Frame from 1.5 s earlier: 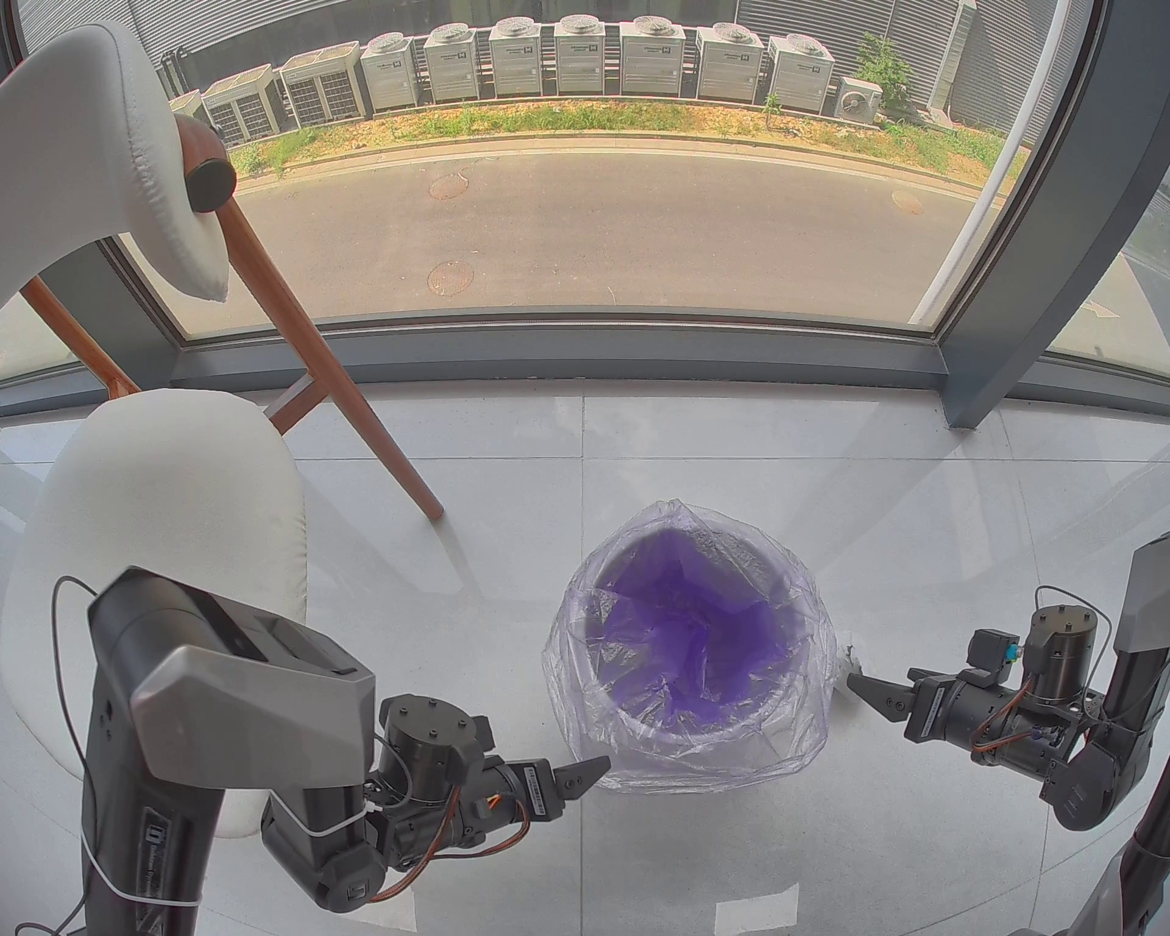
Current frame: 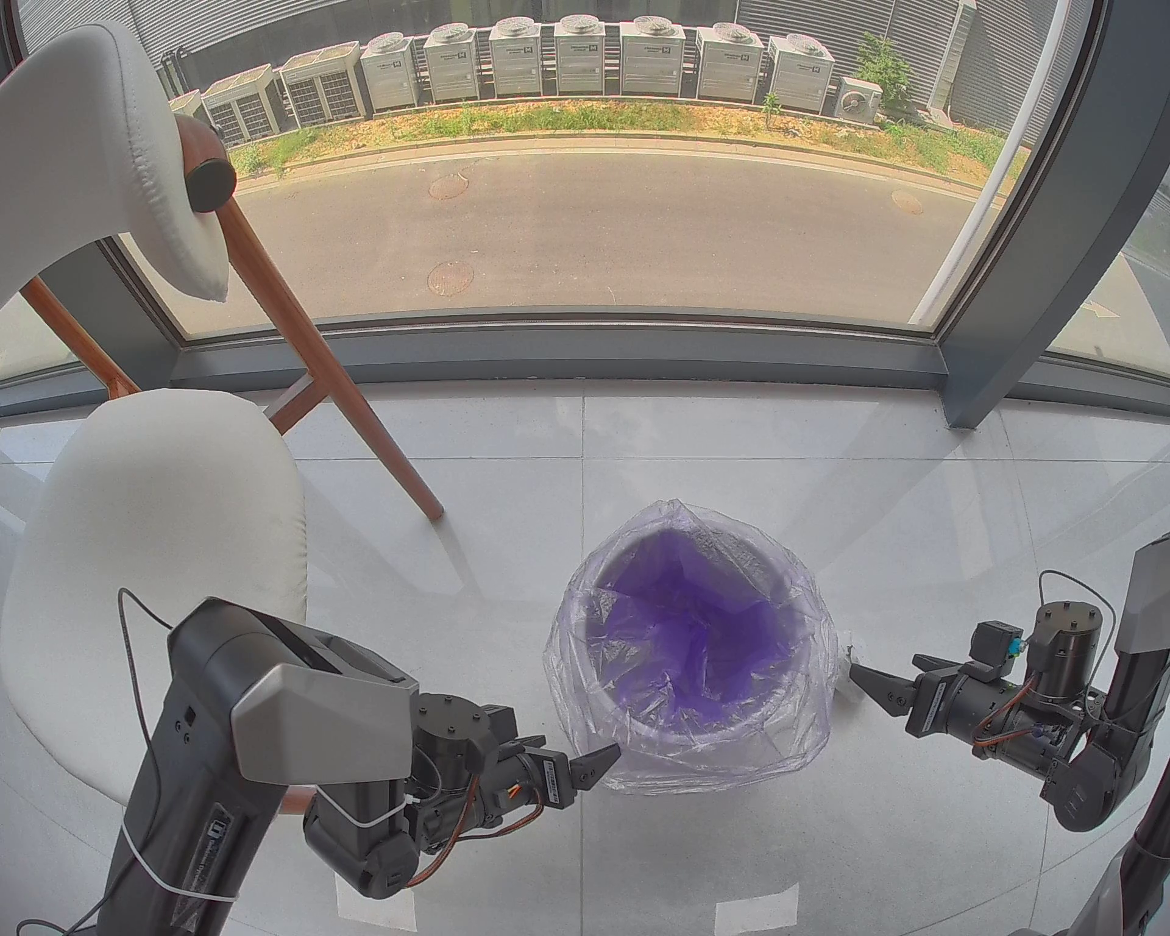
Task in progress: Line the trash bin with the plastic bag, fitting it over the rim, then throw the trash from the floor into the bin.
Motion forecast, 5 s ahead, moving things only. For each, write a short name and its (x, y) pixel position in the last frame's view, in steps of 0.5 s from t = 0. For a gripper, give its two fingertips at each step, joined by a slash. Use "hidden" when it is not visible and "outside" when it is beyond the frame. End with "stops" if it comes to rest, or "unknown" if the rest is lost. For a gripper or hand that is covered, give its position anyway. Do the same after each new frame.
robot's left gripper: (542, 740)/(613, 750) (575, 755)/(579, 755) (595, 721)/(601, 721) (555, 718)/(637, 722) (510, 763)/(597, 773) (473, 710)/(568, 718) (432, 691)/(528, 695) (415, 672)/(512, 673) (397, 679)/(493, 682) (396, 681)/(492, 685) (386, 671)/(480, 671)
robot's right gripper: (857, 675)/(918, 666) (854, 680)/(915, 671) (849, 684)/(911, 674) (827, 681)/(890, 673) (814, 661)/(878, 655) (828, 647)/(835, 647) (841, 639)/(845, 639) (821, 628)/(825, 628) (810, 635)/(814, 635) (803, 634)/(864, 638) (865, 634)/(925, 636)

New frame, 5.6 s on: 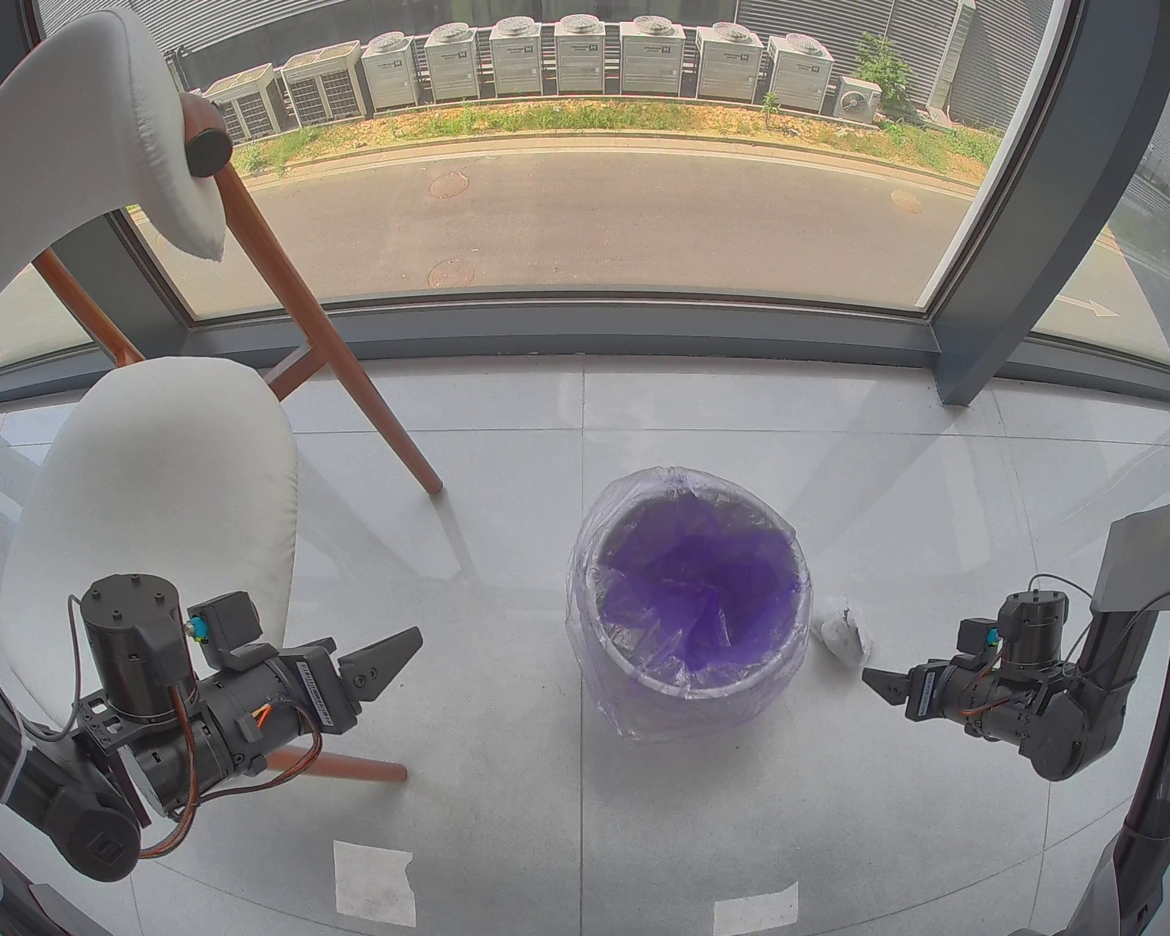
purple plastic bag: (689, 601) (687, 576) (687, 569) (687, 569) (686, 570) (686, 570) (686, 570) (680, 567) (668, 562) (682, 599) (712, 620)
round trash bin: (695, 598) (692, 574) (691, 567) (691, 567) (691, 567) (691, 567) (691, 567) (686, 565) (676, 559) (692, 593) (729, 616)
crumpled white paper: (841, 636) (838, 614) (837, 609) (837, 609) (837, 609) (837, 609) (837, 609) hidden (837, 609) stops
robot's left gripper: (329, 648)/(410, 640) (324, 636)/(406, 628) (344, 650)/(429, 648) (368, 685)/(458, 704) (366, 696)/(457, 719) (350, 689)/(440, 711) (339, 683)/(427, 705) (338, 682)/(426, 704) (338, 685)/(426, 707) (358, 662)/(447, 682) (457, 651)/(538, 641)
robot's right gripper: (869, 677)/(932, 669) (816, 660)/(880, 650) (774, 626)/(838, 619) (770, 660)/(835, 648) (769, 668)/(835, 656) (804, 664)/(871, 659) (771, 621)/(835, 667) (728, 587)/(788, 641) (752, 599)/(760, 606) (780, 592)/(789, 593) (802, 592)/(810, 590)

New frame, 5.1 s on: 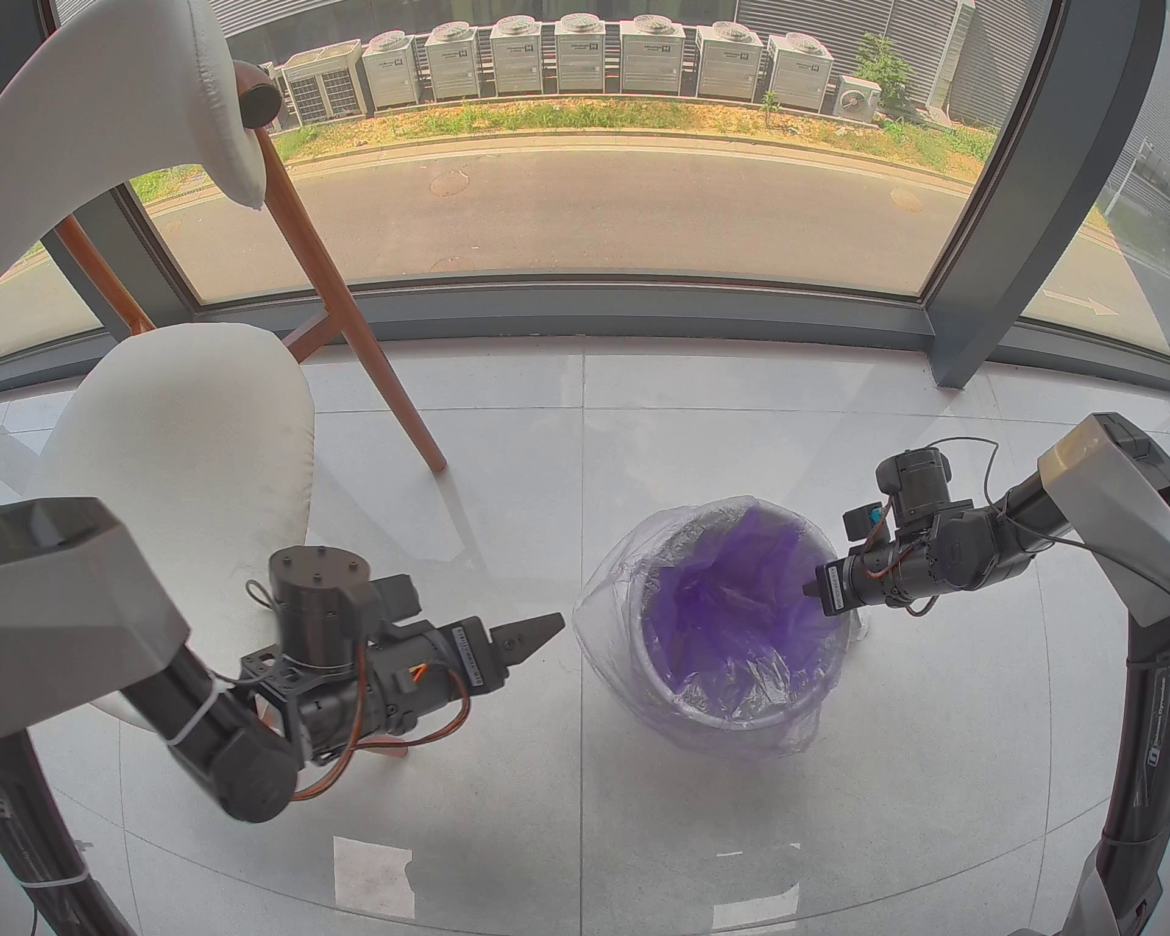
robot's left gripper: (481, 645)/(557, 623) (545, 635)/(610, 607) (568, 620)/(623, 577) (612, 623)/(620, 617) (606, 622)/(608, 621) (609, 611)/(612, 609) (569, 637)/(630, 600) (522, 650)/(595, 609) (465, 574)/(554, 508) (340, 586)/(401, 510) (306, 607)/(360, 538)
robot's right gripper: (807, 592)/(815, 589) (815, 587)/(822, 584) (812, 589)/(820, 587) (810, 590)/(817, 587) (807, 584)/(814, 581) (807, 582)/(815, 579) (807, 582)/(815, 580) (808, 585)/(816, 582) (802, 596)/(809, 593) (763, 595)/(819, 578) (777, 587)/(841, 578)

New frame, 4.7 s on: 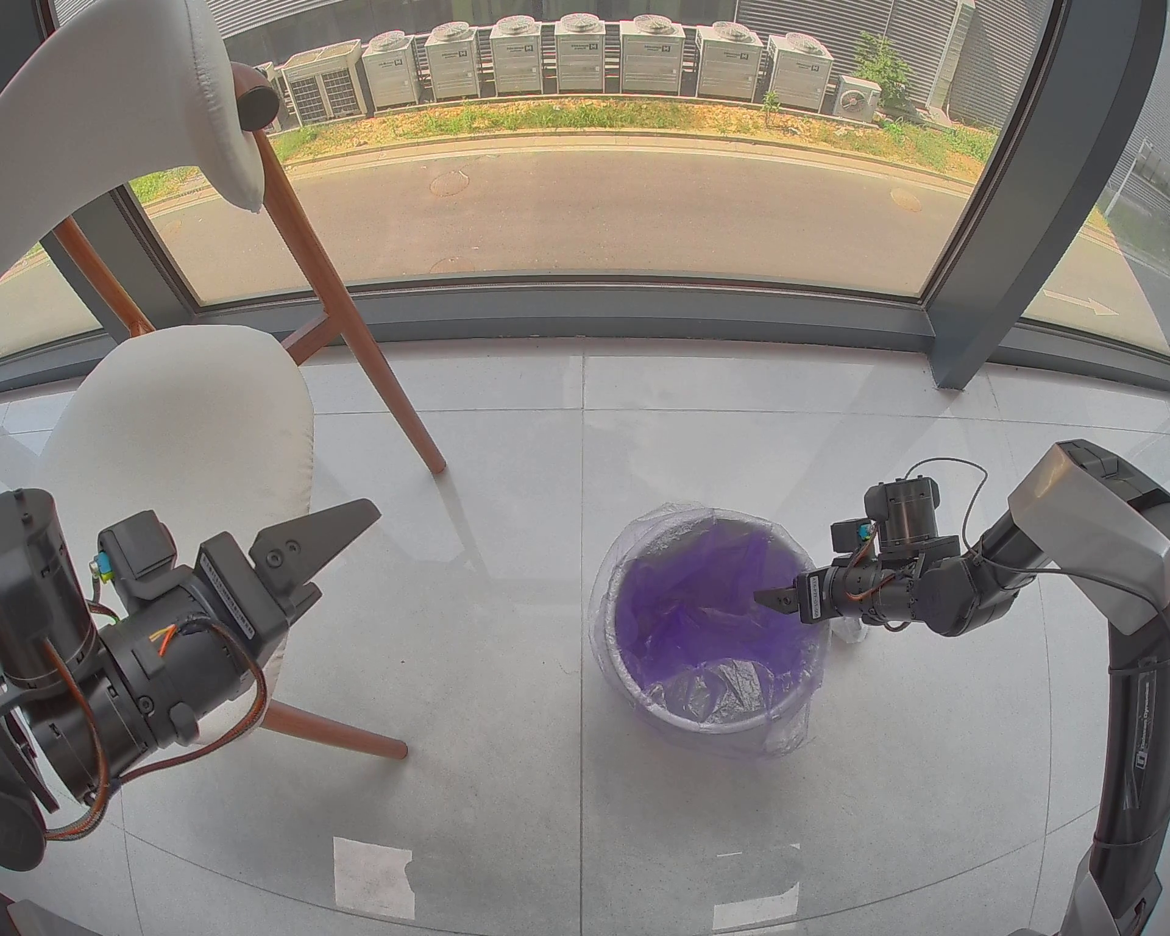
purple plastic bag: (709, 629) (709, 629) (709, 629) (739, 643) (751, 583) (730, 548) (724, 537) stops
round trash bin: (715, 625) (715, 625) (715, 625) (751, 651) (757, 578) (733, 542) (729, 534) stops
crumpled white paper: (839, 614) (839, 614) (839, 614) hidden hidden (837, 559) stops
robot's left gripper: (318, 591)/(373, 516) (305, 639)/(370, 595) (320, 674)/(396, 660) (325, 652)/(398, 641) (310, 642)/(382, 629) (261, 657)/(329, 653) (242, 681)/(309, 685) (244, 689)/(312, 694) (243, 690)/(310, 694) (240, 699)/(308, 703) (235, 696)/(303, 699)
robot's right gripper: (761, 597)/(822, 580) (794, 611)/(859, 606) (814, 660)/(875, 643) (787, 728)/(844, 697) (766, 651)/(822, 626) (741, 580)/(802, 573) (801, 590)/(854, 603) (798, 671)/(856, 661) (768, 659)/(816, 650) (773, 664)/(777, 663) (769, 668)/(774, 667)

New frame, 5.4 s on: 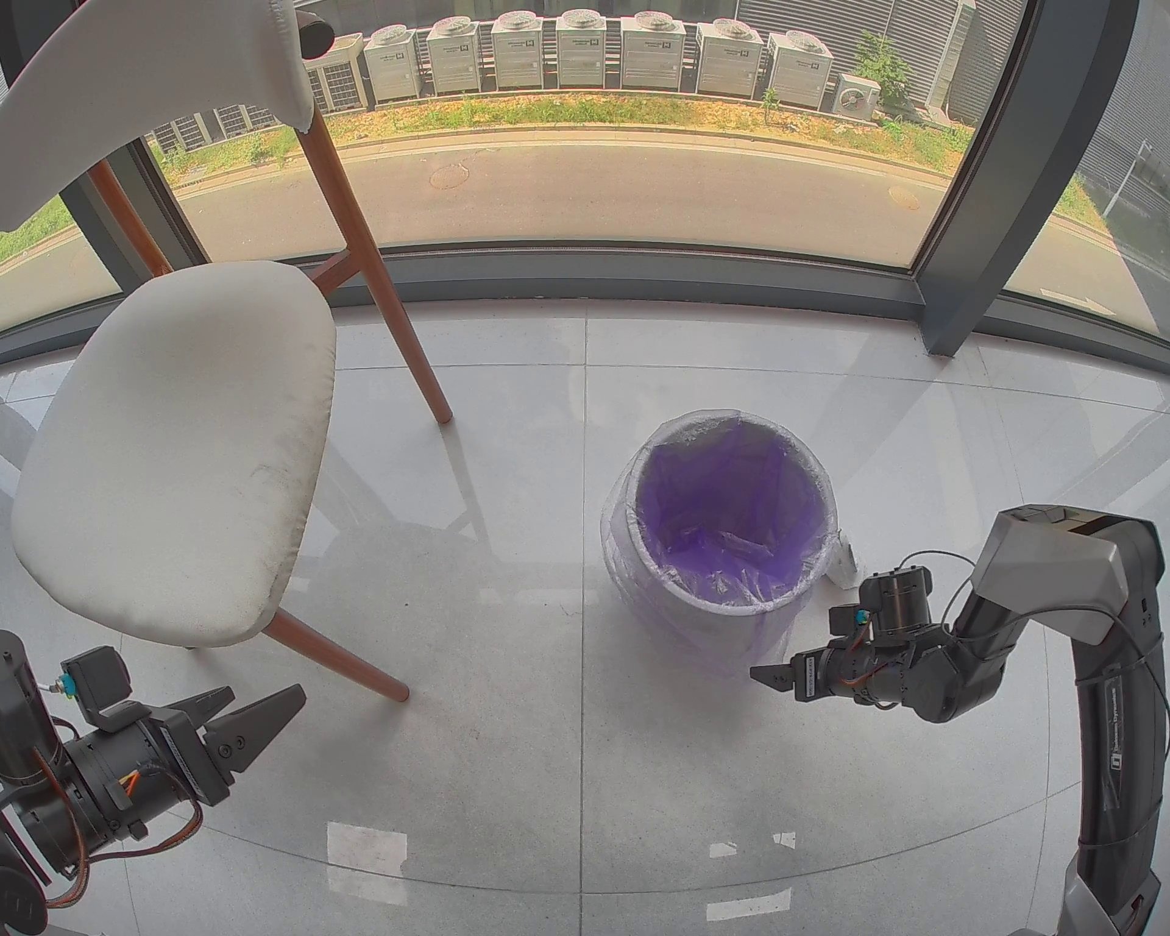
purple plastic bag: (720, 541) (720, 541) (720, 541) (722, 577) (724, 613) (719, 636) (705, 639) stops
round trash bin: (728, 534) (728, 534) (728, 534) (730, 570) (732, 606) (726, 628) (713, 632) stops
crumpled white paper: (837, 559) (837, 559) (837, 559) (841, 588) (844, 617) (844, 636) (841, 637) (848, 633) (909, 596) (896, 547) (777, 575)
robot's left gripper: (232, 695)/(299, 696) (224, 682)/(289, 679) (223, 639)/(293, 644) (244, 623)/(314, 639) (241, 601)/(316, 625) (231, 597)/(301, 612) (213, 584)/(282, 594) (212, 584)/(281, 594) (202, 592)/(270, 602) (189, 584)/(257, 594) (177, 570)/(243, 576)
robot's right gripper: (756, 673)/(815, 659) (832, 637)/(885, 626) (859, 570)/(916, 568) (857, 585)/(914, 579) (851, 611)/(907, 594) (839, 634)/(894, 614) (848, 617)/(865, 611) (850, 616)/(854, 615) (912, 576)/(916, 575) (930, 512)/(935, 512) (788, 553)/(793, 550)

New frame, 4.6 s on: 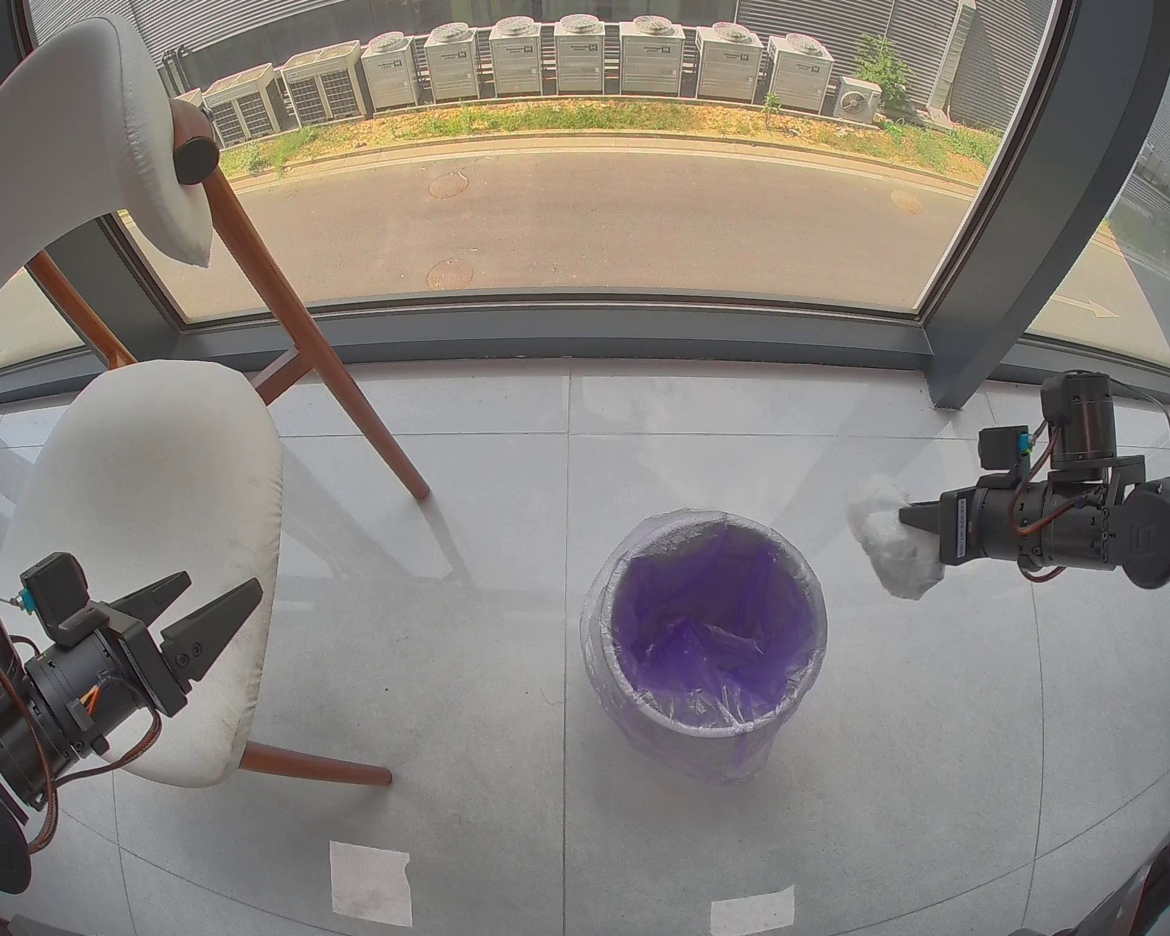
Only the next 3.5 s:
crumpled white paper: (894, 537) (748, 585) (689, 622) (683, 628) (677, 635) stops
robot's left gripper: (188, 580)/(255, 590) (175, 570)/(241, 576) (162, 569)/(227, 572) (148, 575)/(213, 583) (88, 598)/(149, 612) (69, 701)/(134, 742) (50, 766)/(129, 805) (27, 780)/(103, 803)
robot's right gripper: (905, 519)/(910, 518) (761, 572)/(766, 569) (699, 613)/(704, 611) (677, 603)/(747, 577) (812, 478)/(888, 461) (1031, 527)/(1092, 499) (1101, 749)/(1161, 705) (1106, 777)/(1167, 742)

